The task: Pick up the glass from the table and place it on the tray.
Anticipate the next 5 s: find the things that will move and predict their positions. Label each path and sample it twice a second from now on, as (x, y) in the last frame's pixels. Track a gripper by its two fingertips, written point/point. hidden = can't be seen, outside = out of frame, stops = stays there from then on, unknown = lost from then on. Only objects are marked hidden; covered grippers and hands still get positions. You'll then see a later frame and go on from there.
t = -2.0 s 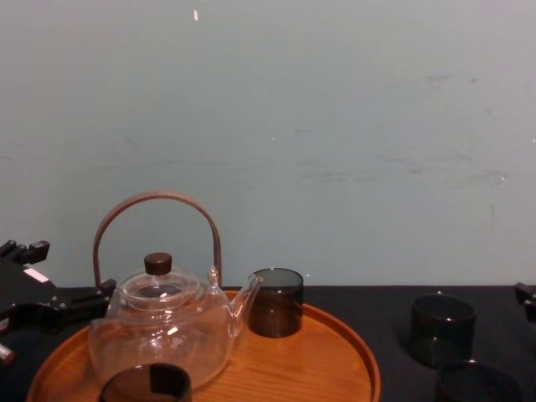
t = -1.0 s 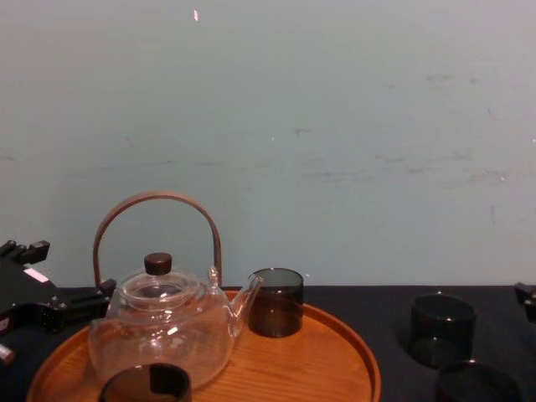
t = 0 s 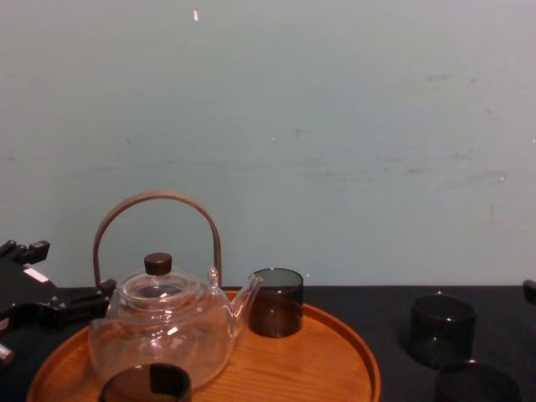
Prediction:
right black gripper: (526, 289)/(534, 255) outside outside outside (485, 371)/(534, 331) (481, 384)/(533, 346) (477, 397)/(531, 362) (470, 400)/(525, 373) (459, 400)/(514, 378) (443, 400)/(494, 375) (430, 400)/(478, 373)

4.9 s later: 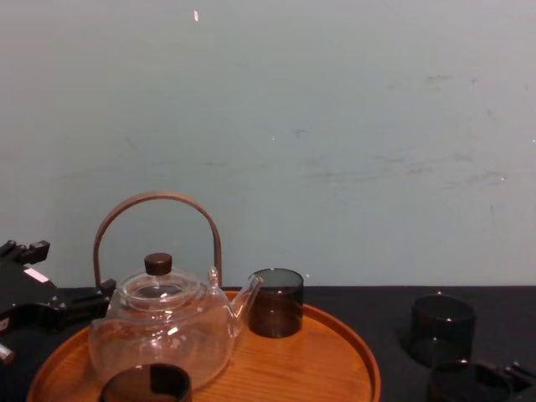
smoky glass cup: (470, 394) (471, 394) (446, 374) (384, 351) (317, 357) (283, 364) (290, 370) (290, 374) (281, 377) (273, 381) (266, 383)
right black gripper: (430, 400)/(478, 373) (432, 400)/(479, 373) (407, 385)/(453, 338) (345, 357)/(393, 308) (279, 366)/(329, 312) (240, 379)/(292, 323) (249, 385)/(300, 331) (251, 390)/(301, 338) (242, 394)/(293, 342) (233, 398)/(284, 347) (227, 400)/(278, 350)

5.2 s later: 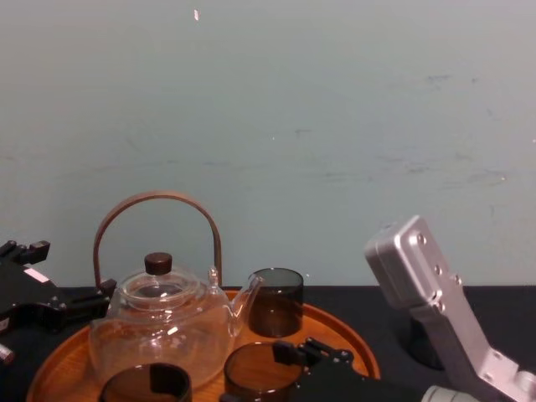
right black gripper: (224, 400)/(276, 352) (219, 400)/(271, 358) (217, 400)/(269, 361) (218, 400)/(271, 363) (219, 400)/(273, 367) (229, 400)/(285, 373) (250, 400)/(306, 383) (282, 400)/(338, 384) (344, 400)/(401, 371) (405, 392)/(461, 353) (450, 373)/(503, 337)

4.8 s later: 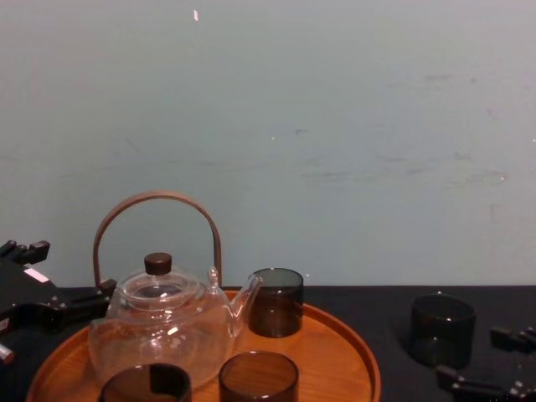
smoky glass cup: (442, 331) (442, 331) (442, 331) (442, 331) (443, 328) (443, 326) (440, 325) (440, 325) (436, 322) (412, 313) (377, 310)
right black gripper: (441, 377)/(493, 338) (464, 367)/(518, 335) (452, 348)/(506, 320) (435, 341)/(487, 315) (425, 337)/(474, 312) (417, 333)/(463, 309) (413, 331)/(457, 309) (412, 331)/(456, 309) (409, 329)/(452, 307) (384, 322)/(427, 296) (349, 321)/(392, 288)

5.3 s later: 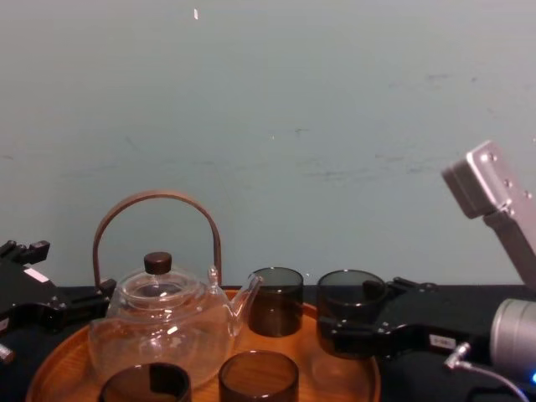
smoky glass cup: (351, 314) (336, 325) (322, 337) (321, 343) (318, 348) (319, 349) stops
right black gripper: (322, 327)/(365, 289) (308, 338)/(350, 301) (293, 350)/(335, 313) (292, 357)/(334, 320) (288, 362)/(332, 324) (290, 364)/(334, 324) (292, 365)/(336, 323) (293, 366)/(338, 322) (295, 369)/(342, 326) (309, 380)/(356, 335) (335, 388)/(381, 340)

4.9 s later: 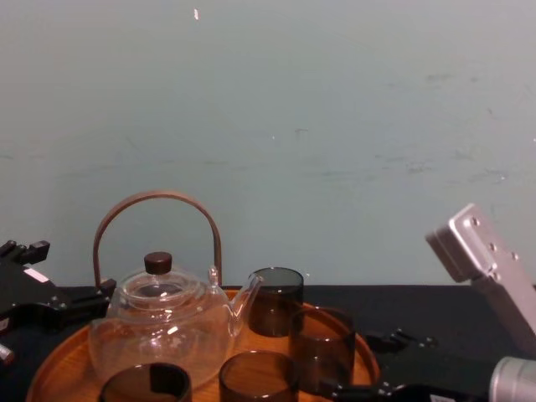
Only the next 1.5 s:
right black gripper: (322, 390)/(368, 342) (384, 377)/(432, 333) (464, 343)/(518, 309) (466, 342)/(521, 308)

